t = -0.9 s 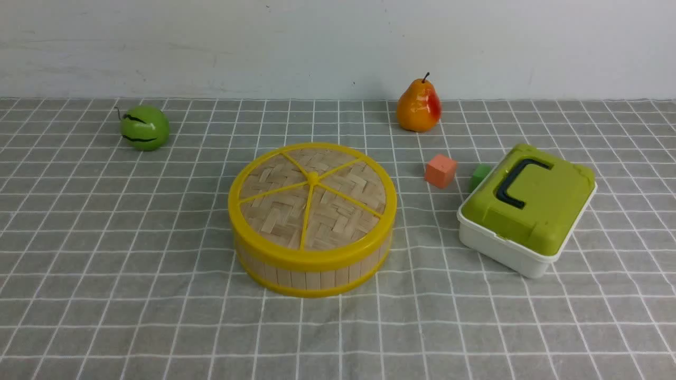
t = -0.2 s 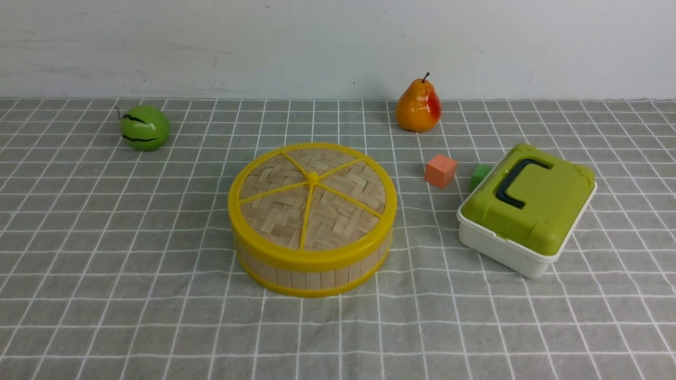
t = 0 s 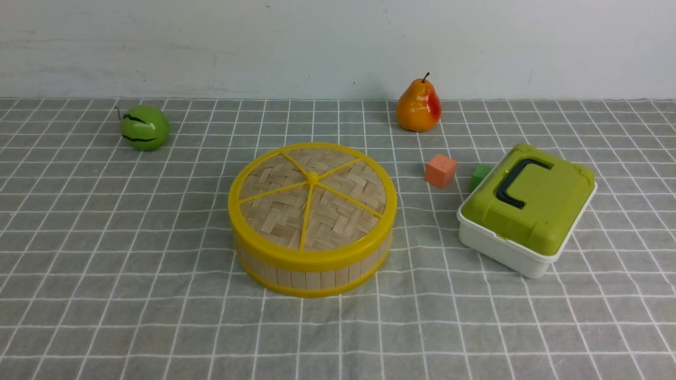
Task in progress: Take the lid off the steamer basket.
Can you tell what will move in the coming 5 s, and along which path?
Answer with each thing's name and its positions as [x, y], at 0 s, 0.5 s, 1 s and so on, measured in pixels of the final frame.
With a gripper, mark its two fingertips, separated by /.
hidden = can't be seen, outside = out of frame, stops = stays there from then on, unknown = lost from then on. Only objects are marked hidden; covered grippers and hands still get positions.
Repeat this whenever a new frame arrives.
yellow-rimmed woven steamer lid: [313, 204] [313, 204] [313, 204] [313, 204] [313, 204] [313, 204] [313, 204] [313, 204] [272, 179] [171, 118] [70, 56]
robot's left gripper: outside outside outside outside outside [173, 97]/[173, 97] [290, 152]/[310, 162] [298, 163]/[326, 175] [304, 177]/[321, 182] [307, 161]/[317, 163] outside

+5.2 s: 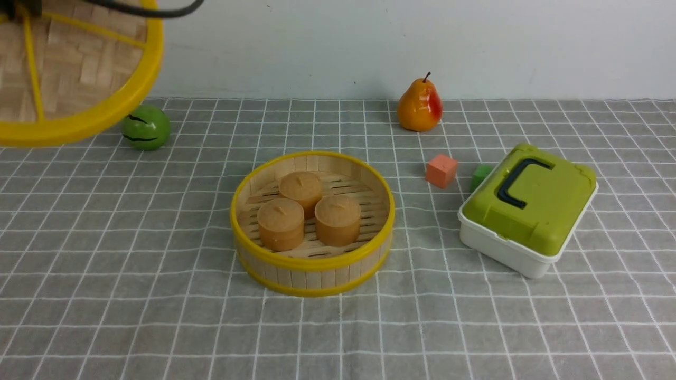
yellow-rimmed woven steamer lid: [30, 32] [70, 109] [110, 187] [142, 249] stops
robot's left gripper: outside [113, 189]/[124, 188] [115, 205]/[140, 202] [12, 17]/[12, 17] outside [20, 366]/[20, 366] outside outside stops

